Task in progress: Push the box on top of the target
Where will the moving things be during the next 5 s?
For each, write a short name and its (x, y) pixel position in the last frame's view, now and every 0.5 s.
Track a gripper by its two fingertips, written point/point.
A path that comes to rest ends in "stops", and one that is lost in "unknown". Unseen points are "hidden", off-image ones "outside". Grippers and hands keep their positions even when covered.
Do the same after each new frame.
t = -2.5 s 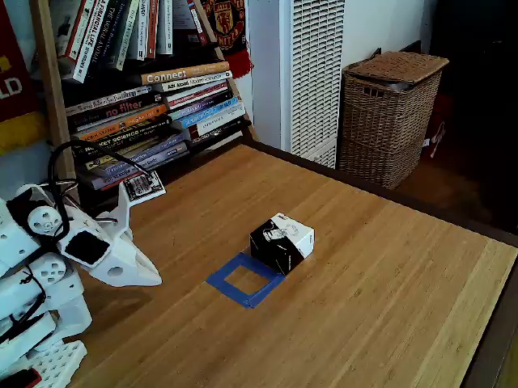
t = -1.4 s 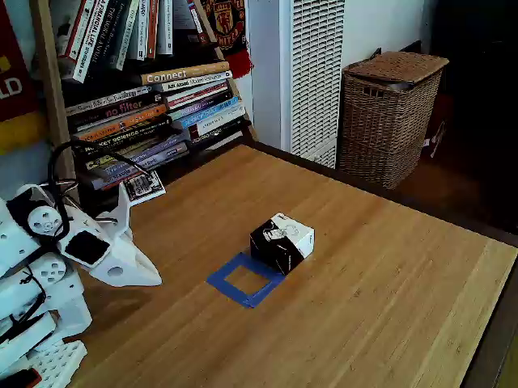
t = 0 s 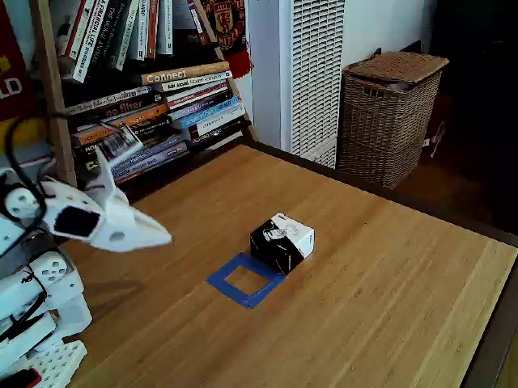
gripper: (167, 237)/(167, 237) (168, 183)/(168, 183) (218, 162)/(218, 162) (254, 169)/(254, 169) (283, 193)/(283, 193) (289, 196)/(289, 196) (299, 194)/(299, 194) (308, 209)/(308, 209) (307, 214)/(307, 214) (302, 221)/(302, 221) (301, 222)/(301, 222)

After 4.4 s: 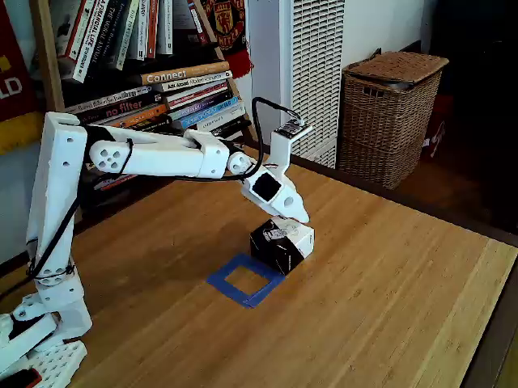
black and white box: (282, 243) (280, 244) (278, 246) (268, 253) (260, 258) (258, 259) stops
gripper: (303, 219)/(303, 219) (300, 222)/(300, 222) (304, 232)/(304, 232) (297, 239)/(297, 239) (286, 230)/(286, 230) (277, 236)/(277, 236) (274, 232)/(274, 232) (271, 234)/(271, 234) (274, 232)/(274, 232) (281, 233)/(281, 233) (279, 238)/(279, 238)

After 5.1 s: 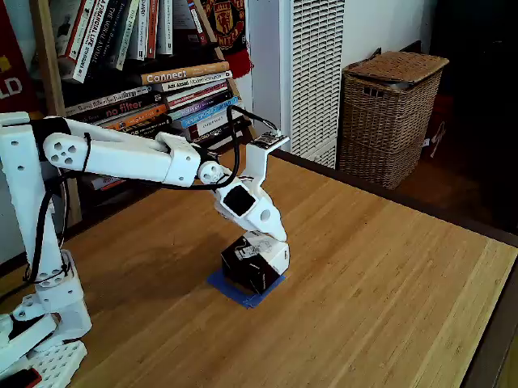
black and white box: (255, 261) (253, 264) (248, 268) stops
gripper: (279, 239)/(279, 239) (276, 242)/(276, 242) (274, 247)/(274, 247) (272, 248)/(272, 248) (280, 227)/(280, 227) (258, 187)/(258, 187) (220, 185)/(220, 185) (216, 202)/(216, 202) (198, 217)/(198, 217) (188, 226)/(188, 226) (184, 236)/(184, 236)

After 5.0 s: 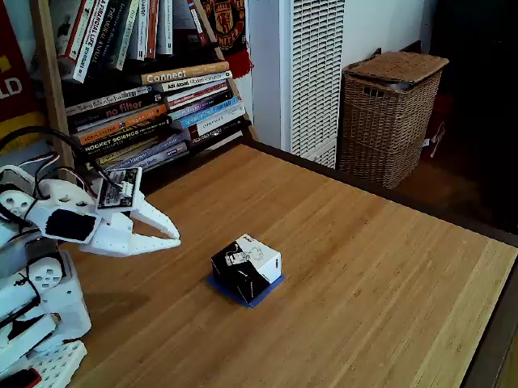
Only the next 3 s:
gripper: (184, 236)/(184, 236) (190, 257)/(190, 257) (177, 272)/(177, 272) (165, 280)/(165, 280) stops

